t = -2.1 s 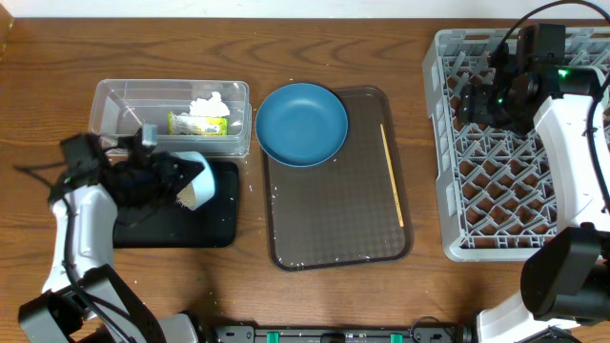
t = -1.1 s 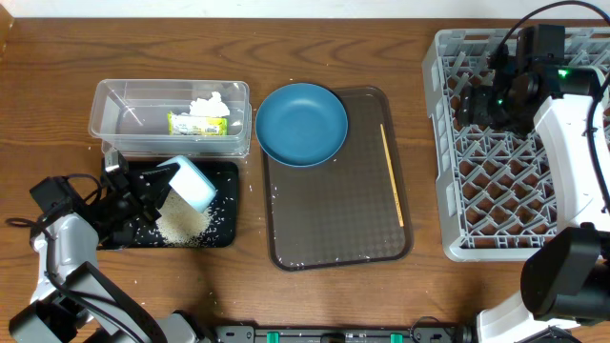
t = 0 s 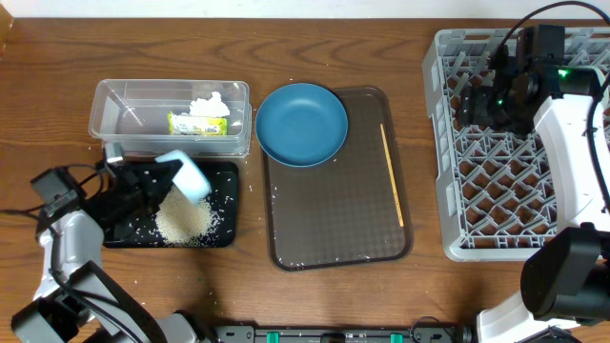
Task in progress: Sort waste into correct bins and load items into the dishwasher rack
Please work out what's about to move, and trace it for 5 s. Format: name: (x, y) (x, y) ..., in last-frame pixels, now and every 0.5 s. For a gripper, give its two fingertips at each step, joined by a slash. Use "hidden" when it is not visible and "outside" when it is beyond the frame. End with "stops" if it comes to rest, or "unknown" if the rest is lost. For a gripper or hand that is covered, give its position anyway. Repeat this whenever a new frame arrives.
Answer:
small light blue bowl: (183, 176) (251, 179) (304, 175) (340, 183) (354, 181) (363, 176) (370, 173) (372, 174) (373, 176) (393, 131) (446, 71)
robot's left gripper: (182, 163)/(182, 162) (265, 169)/(265, 169) (326, 176)/(327, 176) (353, 182)/(359, 184) (327, 179)/(336, 182) (229, 168)/(248, 166) (213, 174)/(235, 170) stops
robot's right gripper: (457, 114)/(496, 119) (457, 114)/(496, 119) (457, 114)/(496, 119) (458, 114)/(497, 119) (455, 114)/(494, 120) (400, 131)/(433, 129) (388, 161)/(409, 158) (396, 175)/(404, 174) (399, 172)/(399, 172) (403, 152)/(403, 152) (491, 64)/(491, 64)

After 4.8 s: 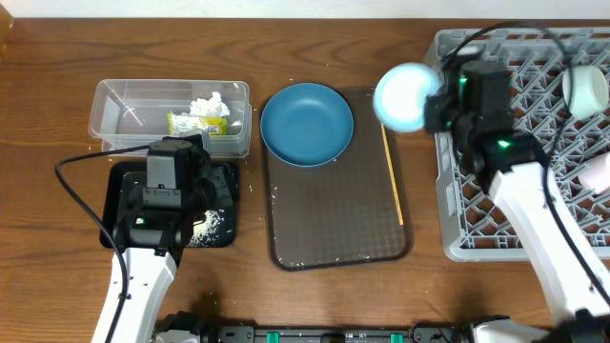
small light blue bowl: (407, 97) (506, 61) (563, 76) (557, 95) (537, 105) (519, 109) (514, 111) (513, 111) (513, 111) (513, 111) hidden
dark blue plate: (307, 125) (307, 125) (307, 125) (307, 125) (307, 125) (307, 125) (307, 125) (308, 128) (311, 135) (343, 120) (419, 74)
robot's right gripper: (446, 86)/(446, 86) (550, 48)/(550, 48) (581, 83)/(581, 83) (565, 103)/(565, 103) (531, 126)/(539, 125) (498, 121)/(516, 120) (415, 99)/(441, 95) (360, 112)/(382, 106) (343, 130)/(358, 127) (365, 114)/(365, 114) (448, 55)/(448, 55)

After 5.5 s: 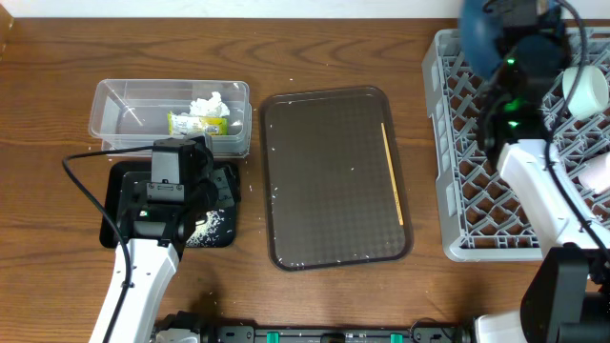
dark blue plate: (496, 27) (579, 20) (593, 49) (583, 63) (568, 43) (570, 31) (577, 32) (582, 40) (580, 42) (572, 43) (567, 43)
robot's right gripper: (562, 8)/(562, 8) outside outside outside outside outside outside outside outside (580, 30)/(589, 27) (558, 35)/(576, 31)

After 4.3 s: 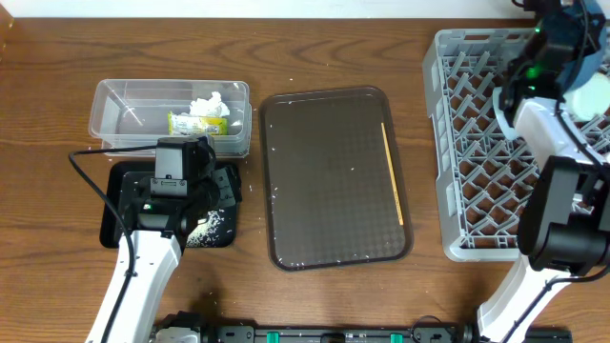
dark blue plate: (575, 43) (569, 43) (563, 43) stops
robot's left gripper: (216, 183)/(239, 178) (216, 183)/(239, 178) (216, 183)/(239, 178) (219, 181)/(242, 176) (231, 178)/(254, 176) stops
robot's right gripper: (599, 22)/(601, 21) (575, 35)/(591, 31) (525, 49)/(547, 42) (463, 91)/(497, 90) (392, 129)/(418, 125) (368, 172)/(388, 169) (379, 173)/(402, 170) (382, 175)/(402, 173) (376, 166)/(398, 164) (369, 169)/(390, 165) (371, 174)/(393, 171)

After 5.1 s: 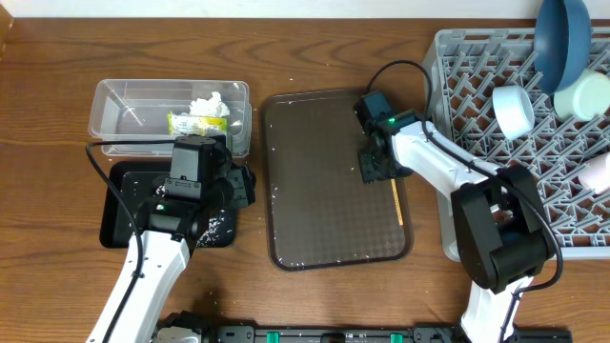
wooden chopstick: (392, 174) (385, 177) (382, 178) (397, 167) (438, 150) (461, 157) (461, 164) (461, 170) (457, 168) stops
robot's left gripper: (230, 179)/(254, 176) (230, 179)/(254, 176) (230, 179)/(254, 176) (230, 179)/(254, 177) (230, 179)/(254, 177) (230, 179)/(254, 177) (230, 179)/(254, 177) (230, 179)/(254, 176) (226, 176)/(258, 175) (221, 186)/(260, 183) (199, 185)/(243, 183)
robot's right gripper: (371, 175)/(393, 171) (374, 178)/(384, 177) (381, 177)/(381, 177) (384, 163)/(384, 163) (446, 150)/(446, 150) (467, 149)/(467, 149) (471, 148)/(471, 148) (463, 155)/(474, 155) (445, 123)/(486, 125) (454, 127)/(500, 133) (475, 132)/(525, 141)

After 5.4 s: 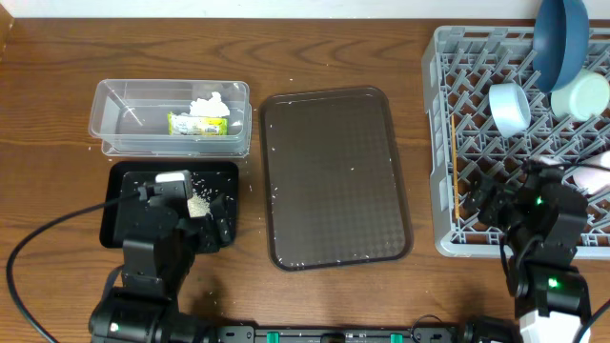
robot's left gripper: (178, 200)/(224, 197) (173, 202)/(220, 197) (173, 202)/(220, 197) (173, 202)/(220, 197) (173, 202)/(220, 197) (172, 202)/(220, 197) (172, 202)/(220, 197) (172, 202)/(220, 197) (172, 202)/(220, 197) (170, 203)/(222, 198) (167, 209)/(216, 201)
robot's right gripper: (475, 172)/(523, 186) (468, 190)/(516, 206) (466, 199)/(513, 215) (466, 201)/(513, 217) (453, 203)/(502, 210) (441, 192)/(490, 190) (429, 202)/(481, 189) stops

